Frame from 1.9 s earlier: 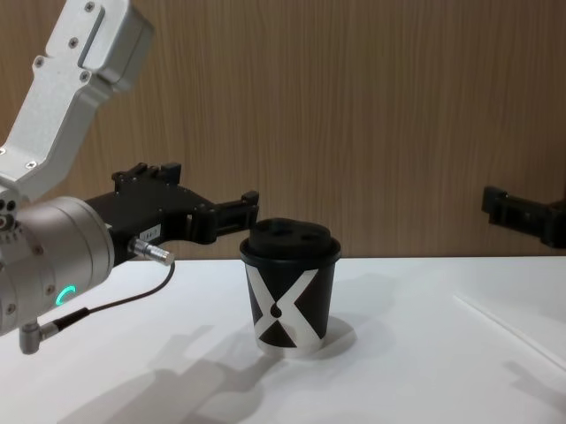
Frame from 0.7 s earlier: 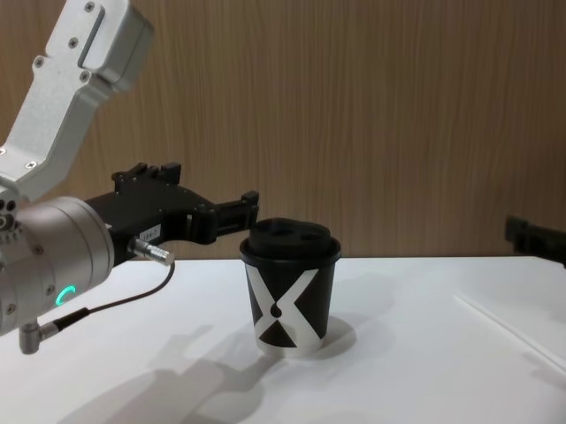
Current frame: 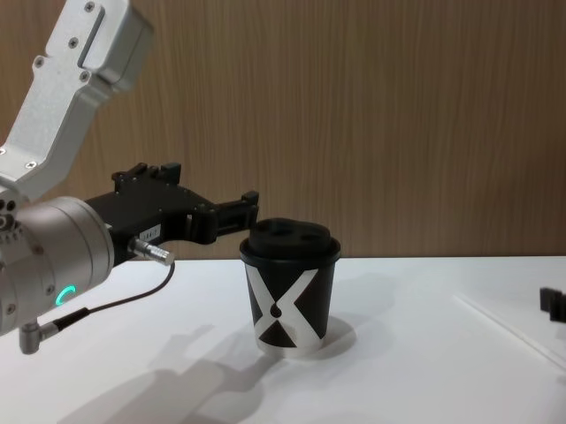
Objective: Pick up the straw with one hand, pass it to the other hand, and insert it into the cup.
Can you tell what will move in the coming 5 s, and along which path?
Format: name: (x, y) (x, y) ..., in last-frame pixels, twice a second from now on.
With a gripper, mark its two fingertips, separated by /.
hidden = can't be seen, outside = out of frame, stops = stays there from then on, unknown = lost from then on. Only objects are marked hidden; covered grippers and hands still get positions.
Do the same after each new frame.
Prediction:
white straw: (522, 340) (522, 340) (522, 340) (522, 340) (522, 340) (523, 340) (519, 342) (517, 342) (521, 331) (513, 244) (462, 149)
right gripper: (545, 299)/(564, 298) (552, 329)/(564, 327) (547, 347)/(564, 345) (543, 360)/(564, 357) (546, 364)/(564, 361) (556, 366)/(564, 362) (562, 368)/(564, 365) (564, 370)/(564, 367) (564, 360)/(564, 357) (557, 272)/(563, 268) (502, 181)/(510, 176)

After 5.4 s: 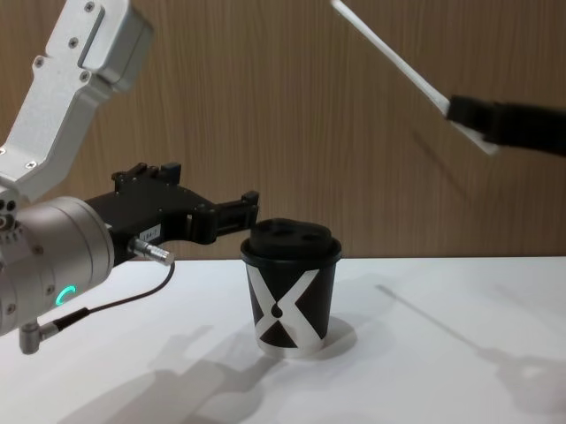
white straw: (413, 76) (369, 37) (344, 19) (336, 17) stops
left gripper: (252, 205)/(173, 174) (252, 205)/(173, 174) (254, 200)/(175, 169) (264, 145)/(183, 124) (269, 83)/(190, 72) (269, 37)/(195, 32) (273, 0)/(207, 0) (291, 0)/(232, 0) (306, 0)/(250, 0) (311, 0)/(257, 0) (317, 0)/(264, 0)
right gripper: (450, 110)/(457, 105) (399, 68)/(406, 63) (369, 49)/(377, 44) (361, 47)/(368, 41) stops

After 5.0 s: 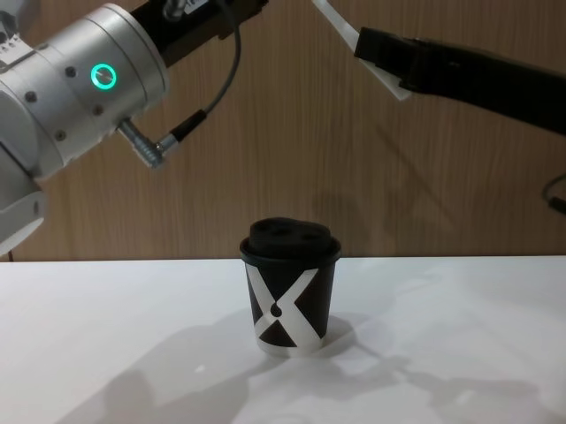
white straw: (333, 17) (334, 17) (334, 17) (331, 16) (322, 19) (310, 30) (306, 49) (302, 81) (299, 90) (297, 98) (295, 103)
left gripper: (317, 0)/(264, 0) (304, 0)/(278, 0) (292, 0)/(285, 0) (283, 0)/(278, 0) (275, 0)/(270, 0) (274, 0)/(268, 0) (281, 0)/(273, 0) (291, 13)/(282, 14) (294, 32)/(284, 32) (296, 47)/(286, 46) (296, 57)/(285, 55)
right gripper: (358, 46)/(365, 41) (358, 46)/(365, 41) (358, 46)/(365, 40) (357, 44)/(365, 39) (351, 41)/(369, 40) (334, 40)/(381, 44) (320, 37)/(393, 46) stops

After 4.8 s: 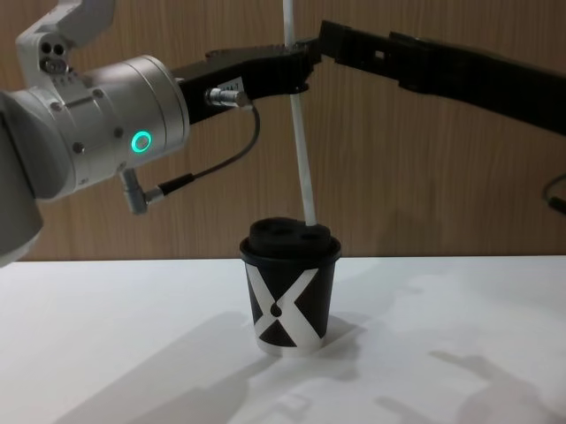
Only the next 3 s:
white straw: (296, 101) (294, 106) (296, 110) (295, 126) (304, 180) (308, 213) (306, 217)
left gripper: (296, 52)/(286, 50) (295, 64)/(285, 62) (297, 71)/(287, 69) (298, 89)/(287, 86) (317, 106)/(287, 104) (327, 118)/(276, 116) (325, 127)/(256, 126)

